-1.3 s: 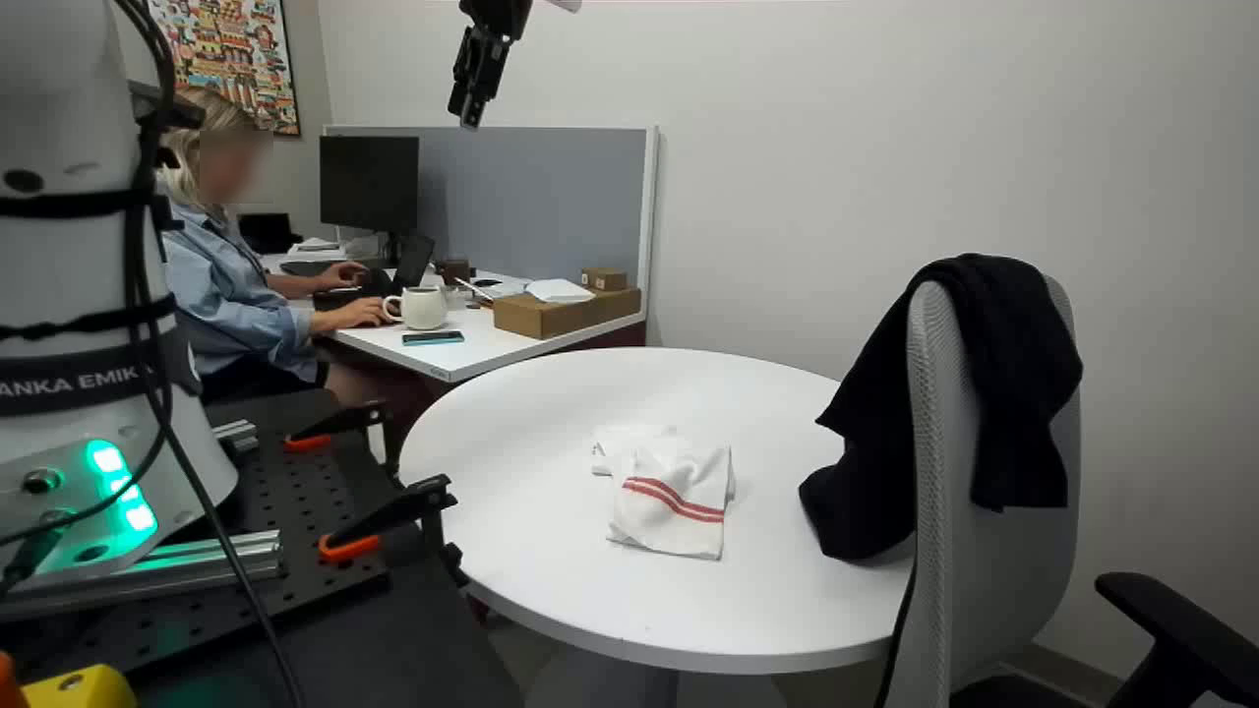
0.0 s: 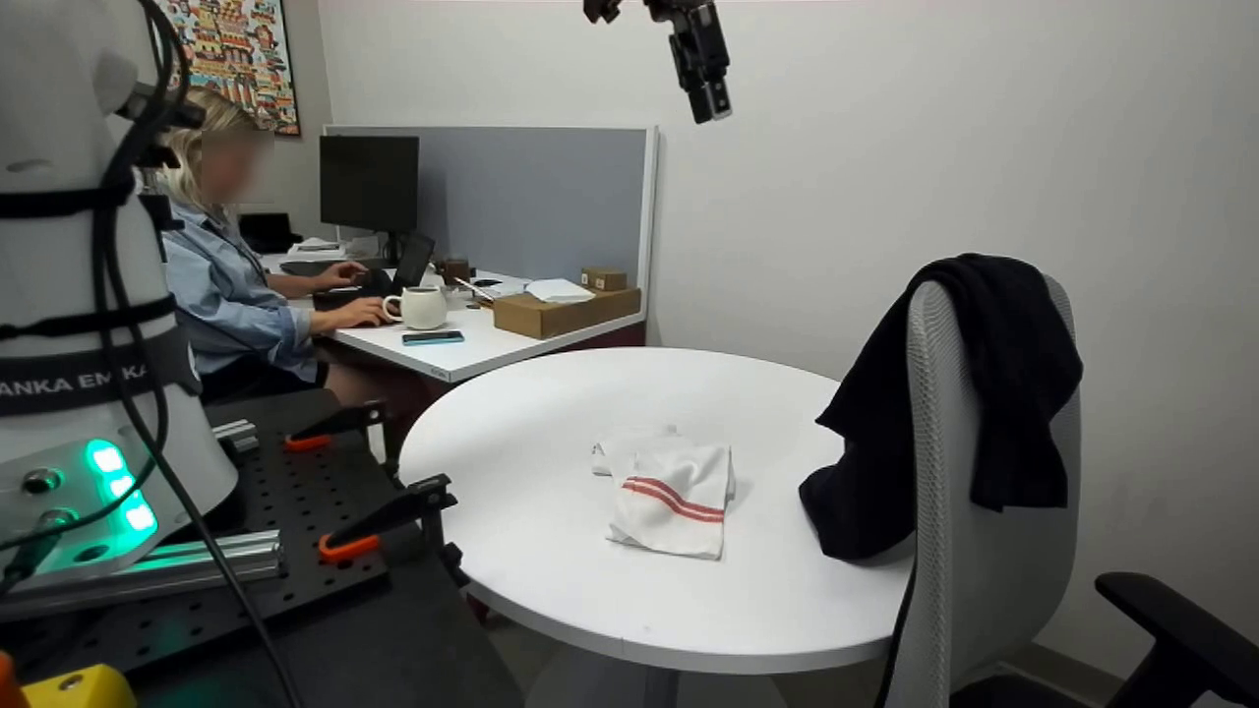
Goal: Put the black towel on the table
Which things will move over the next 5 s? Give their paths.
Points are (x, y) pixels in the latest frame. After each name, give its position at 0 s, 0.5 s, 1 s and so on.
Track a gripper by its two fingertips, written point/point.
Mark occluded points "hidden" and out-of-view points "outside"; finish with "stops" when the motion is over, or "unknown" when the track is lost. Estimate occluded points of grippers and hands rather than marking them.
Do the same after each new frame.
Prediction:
black towel: (940, 397) (940, 397) (940, 397) (940, 397) (940, 397) (940, 397) (940, 397) (941, 396) (943, 382) (925, 323) (783, 205)
gripper: (726, 119)/(707, 123) (833, 144)/(811, 161) (874, 195)/(849, 213) (875, 231)/(840, 238) (949, 211)/(900, 226) (1016, 247)/(957, 263) (1003, 285)/(960, 291) (984, 290)/(974, 291) (978, 250)/(978, 250) (956, 132)/(956, 132) (828, 36)/(828, 36)

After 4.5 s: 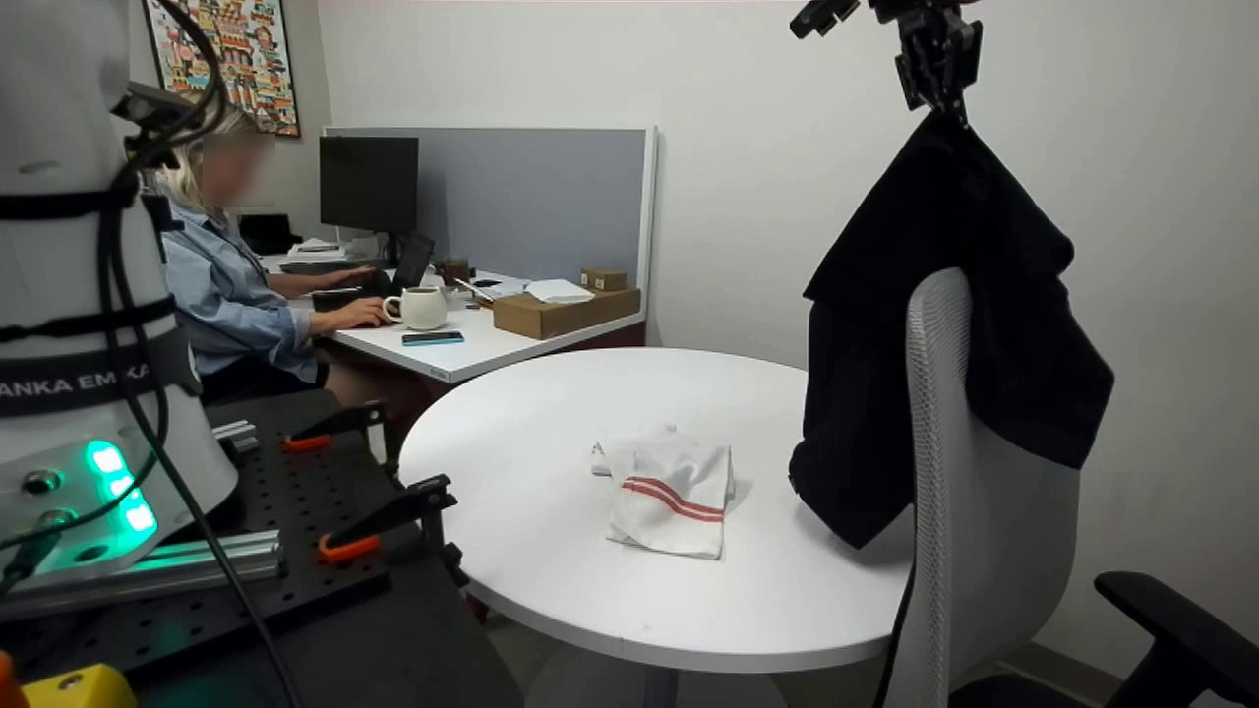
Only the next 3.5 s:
black towel: (934, 330) (792, 212) (736, 238) (697, 271) (683, 299) (640, 331) (603, 363) (592, 380)
gripper: (961, 139)/(961, 139) (836, 39)/(836, 39) (752, 52)/(752, 52) (737, 110)/(737, 110) (726, 155)/(726, 155) (631, 180)/(631, 180) (560, 166)/(545, 158) (574, 153)/(552, 137)

